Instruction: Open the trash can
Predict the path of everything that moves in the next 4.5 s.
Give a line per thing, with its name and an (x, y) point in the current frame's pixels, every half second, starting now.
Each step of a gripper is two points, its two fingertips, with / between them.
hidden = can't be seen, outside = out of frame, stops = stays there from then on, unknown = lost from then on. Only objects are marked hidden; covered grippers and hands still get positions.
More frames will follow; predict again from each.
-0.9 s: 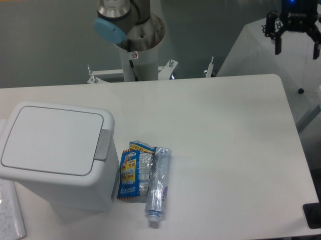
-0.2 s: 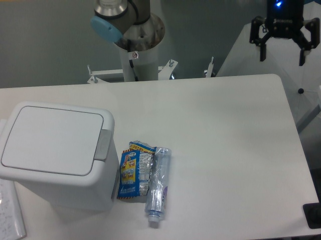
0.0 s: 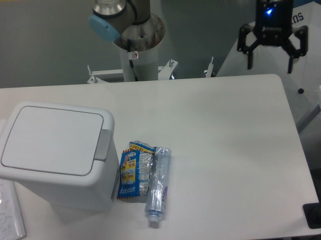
white trash can lid: (52, 140) (52, 140) (52, 140) (52, 140) (52, 140) (52, 140) (52, 140) (40, 134) (21, 123) (7, 115)
gripper: (290, 70)/(252, 67) (258, 87)/(219, 88) (212, 115)/(175, 117) (175, 133)/(137, 131) (159, 141)/(120, 138) (150, 150)/(112, 146) (145, 150)/(108, 146) stops

